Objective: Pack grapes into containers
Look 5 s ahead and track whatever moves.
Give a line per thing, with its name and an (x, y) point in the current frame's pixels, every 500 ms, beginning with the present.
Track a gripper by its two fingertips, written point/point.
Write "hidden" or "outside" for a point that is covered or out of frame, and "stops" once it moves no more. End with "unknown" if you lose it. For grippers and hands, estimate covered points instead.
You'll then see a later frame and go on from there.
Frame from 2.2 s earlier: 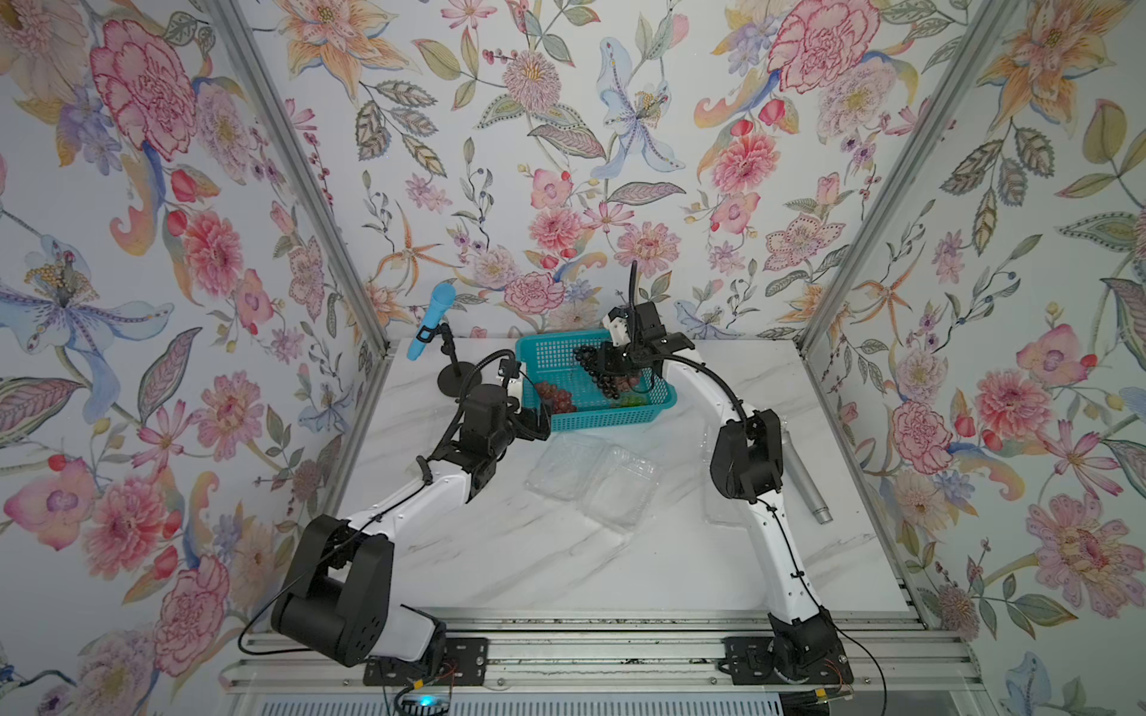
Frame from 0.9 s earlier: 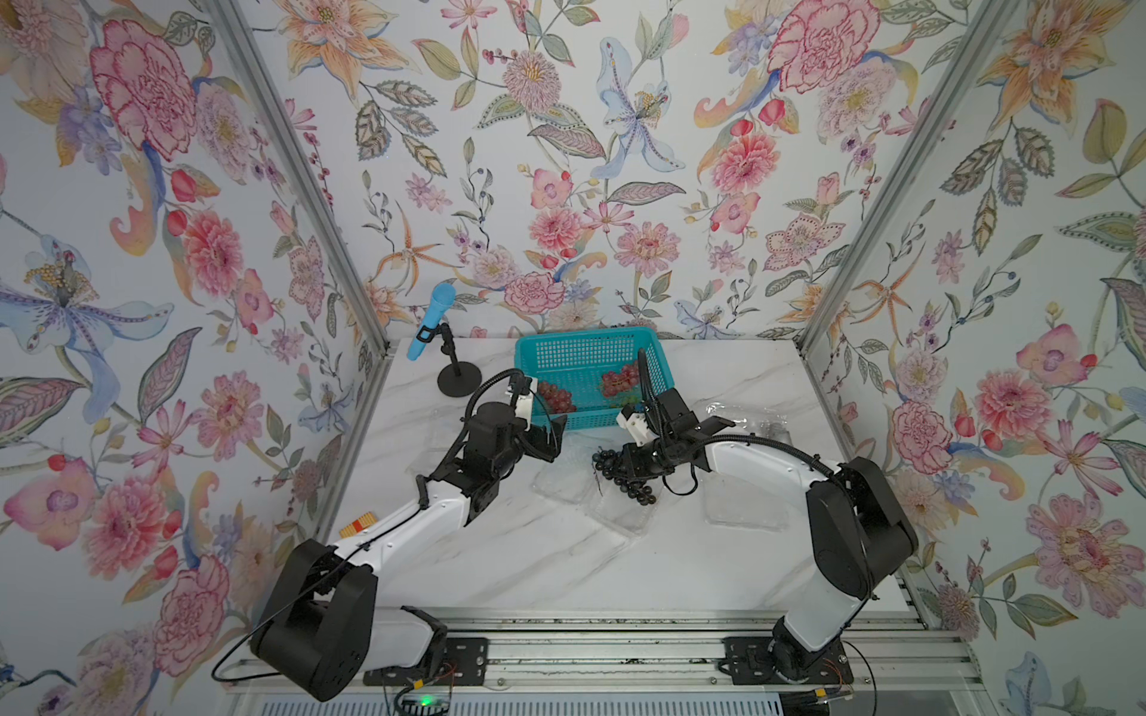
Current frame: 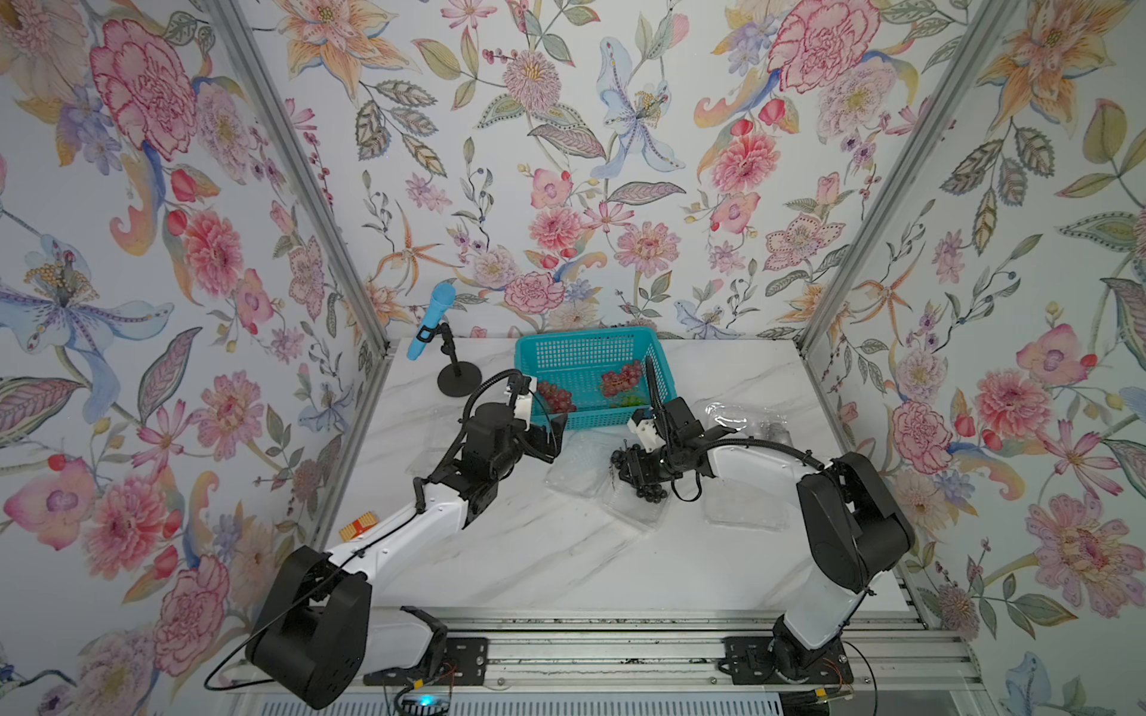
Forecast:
dark grape bunch: (638, 474) (663, 451) (652, 468) (639, 469) (628, 458) (628, 458) (628, 458) (625, 457) (619, 455) stops
robot's left gripper: (524, 405)/(567, 417) (524, 407)/(567, 419) (523, 407)/(566, 418) (521, 406)/(565, 418) (519, 405)/(563, 417) (541, 410)/(582, 419) (557, 415)/(594, 419) (576, 422)/(602, 422) (586, 422)/(610, 422) stops
robot's right gripper: (620, 475)/(640, 472) (633, 449)/(664, 446) (623, 473)/(653, 467) (596, 473)/(626, 465) (608, 461)/(641, 453) (605, 458)/(635, 451) (600, 459)/(628, 452) (599, 468)/(623, 459) (595, 473)/(618, 456) stops

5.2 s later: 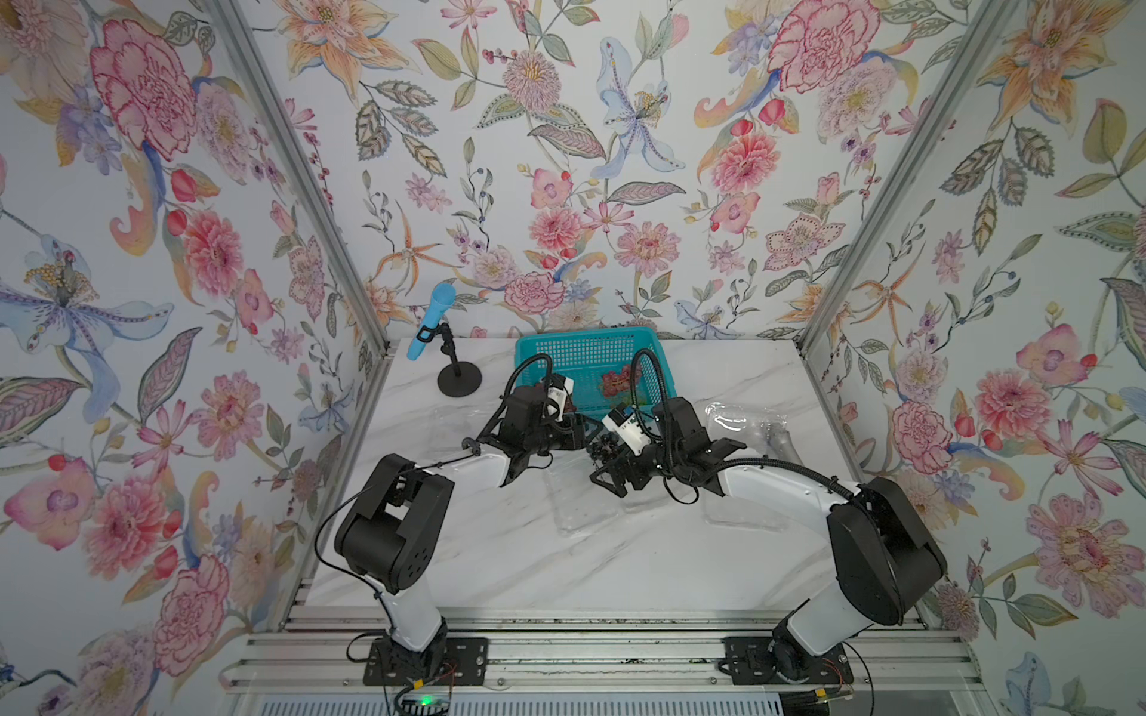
robot's right gripper: (591, 478)/(615, 454) (591, 478)/(615, 453) (592, 476)/(616, 452) (592, 476)/(616, 452) (593, 475)/(618, 451) (601, 466)/(627, 446) (603, 453)/(629, 442) (593, 456)/(618, 451) (588, 451)/(611, 453) (586, 445)/(602, 453) (576, 446)/(598, 451)

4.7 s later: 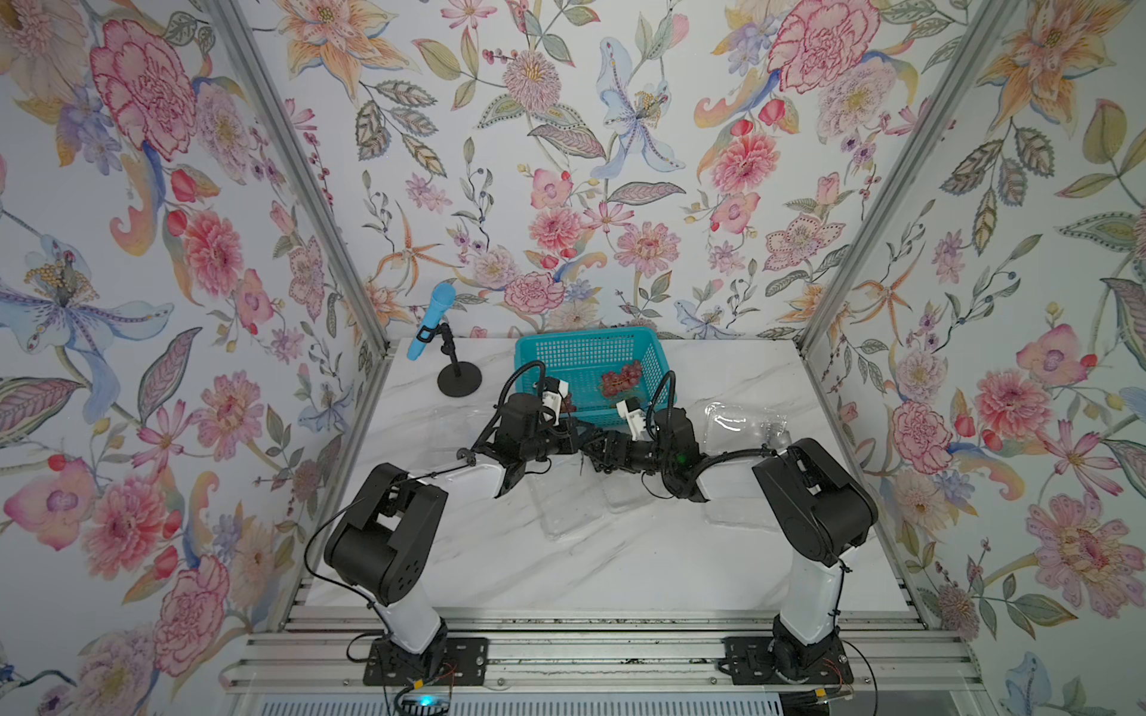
dark grape bunch: (602, 451) (593, 447) (585, 446) (600, 443) (600, 444) (598, 440) (612, 442) (614, 449) (617, 458) (620, 467) (625, 480)
robot's left gripper: (595, 428)/(596, 428) (589, 426)/(590, 426) (586, 424)/(587, 424) (595, 421)/(596, 421) (599, 415)/(600, 415) (601, 414)/(602, 414) (615, 416)/(616, 416) (620, 425)/(620, 425) (628, 427)/(629, 427) (625, 434)/(630, 434) (616, 419)/(642, 420)
robot's right gripper: (580, 445)/(599, 453) (570, 447)/(596, 450) (563, 455)/(595, 449) (580, 450)/(611, 447) (586, 462)/(616, 459) (617, 439)/(645, 437) (643, 440)/(671, 444) (643, 453)/(670, 457) (634, 460)/(660, 464) (646, 450)/(673, 456) (645, 453)/(672, 457)

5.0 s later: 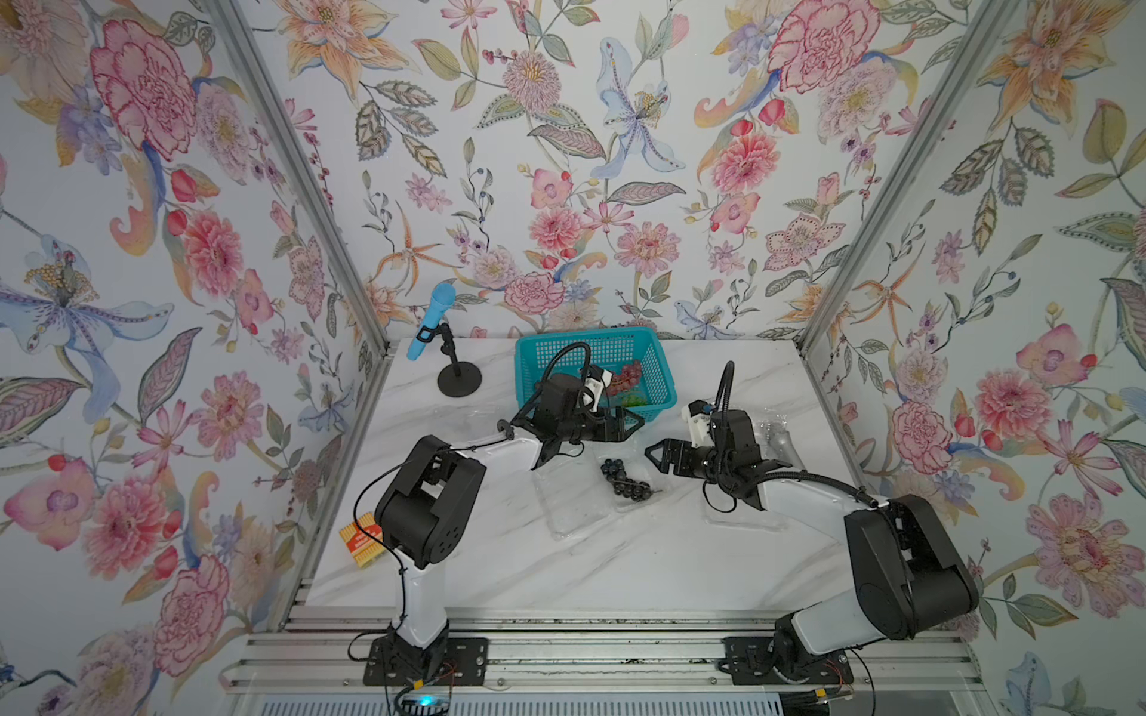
robot's left gripper: (616, 419)/(642, 420) (559, 431)/(592, 431) (541, 470)/(577, 468) (551, 423)/(586, 419) (556, 406)/(589, 401) (557, 395)/(590, 391) (543, 425)/(578, 423) (537, 465)/(572, 462) (529, 468)/(566, 466) (531, 476)/(568, 474) (541, 474)/(576, 474)
robot's right gripper: (645, 453)/(672, 457) (637, 459)/(664, 458) (630, 465)/(650, 462) (636, 455)/(665, 456) (621, 416)/(656, 420) (622, 399)/(657, 405) (631, 432)/(666, 431) (634, 462)/(658, 459) (645, 460)/(654, 460) stops

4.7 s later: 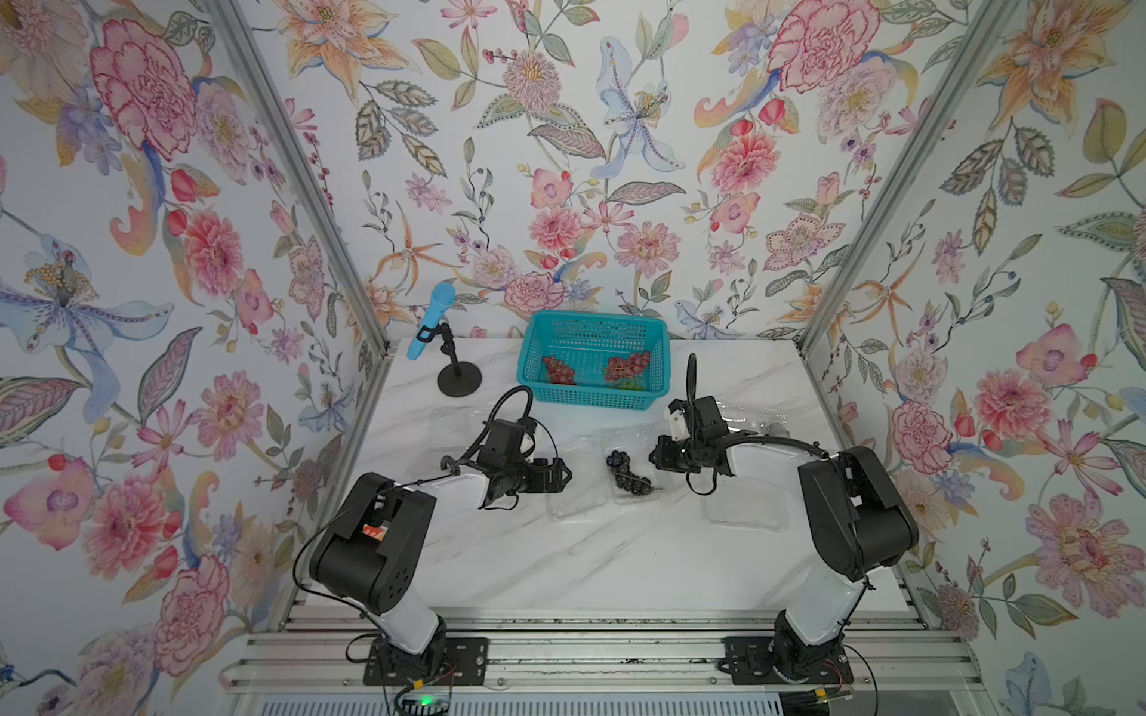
dark grape bunch: (627, 474) (625, 473) (632, 467) (637, 464) (636, 464) (631, 462) (616, 460) (585, 463) stops
clear clamshell container: (600, 476) (600, 475) (603, 468) (604, 462) (602, 458) (602, 456) (597, 457) (580, 461) (587, 464) stops
robot's left gripper: (535, 477)/(571, 476) (542, 474)/(577, 473) (546, 450)/(581, 450) (549, 445)/(585, 445) (552, 430)/(588, 431) (558, 424)/(594, 426) (562, 417)/(598, 419) (566, 412)/(601, 415) (585, 420)/(619, 423) (597, 426)/(630, 429) (594, 445)/(627, 447)
robot's right gripper: (649, 458)/(654, 458) (647, 457)/(651, 458) (645, 460)/(649, 461) (645, 459)/(650, 459) (647, 459)/(654, 459) (638, 455)/(650, 455) (621, 454)/(635, 454) (593, 453)/(614, 455) (607, 452)/(634, 458) (629, 440)/(656, 452) (630, 429)/(652, 443)

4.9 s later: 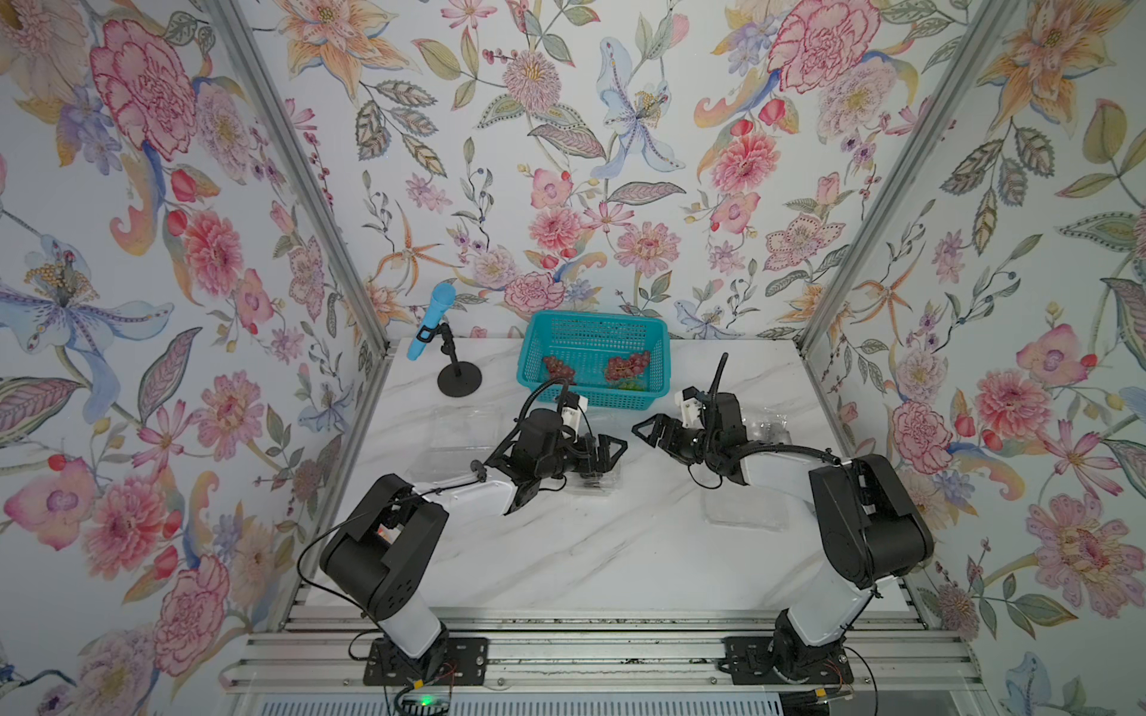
dark grape bunch: (589, 464) (588, 464) (587, 464) (587, 464) (587, 464) (587, 464) (586, 464) (583, 464) (577, 460) (573, 460) (546, 460)
clear clamshell container: (591, 464) (589, 464) (589, 464) (589, 464) (589, 464) (589, 464) (588, 464) (585, 464) (578, 462) (575, 460) (550, 460)
robot's left gripper: (594, 444)/(627, 446) (592, 449)/(624, 451) (591, 450)/(623, 451) (589, 449)/(622, 450) (589, 449)/(622, 451) (588, 449)/(621, 451) (586, 449)/(619, 450) (581, 447)/(615, 448) (572, 437)/(607, 439) (551, 418)/(586, 419) (529, 415)/(565, 413)
robot's right gripper: (633, 429)/(657, 443) (615, 450)/(635, 461) (622, 473)/(637, 481) (617, 482)/(627, 487) (619, 482)/(625, 486) (615, 479)/(618, 481) (610, 478)/(612, 479) (602, 482)/(604, 483) (615, 464)/(627, 471) (603, 438)/(621, 449) (552, 468)/(571, 477)

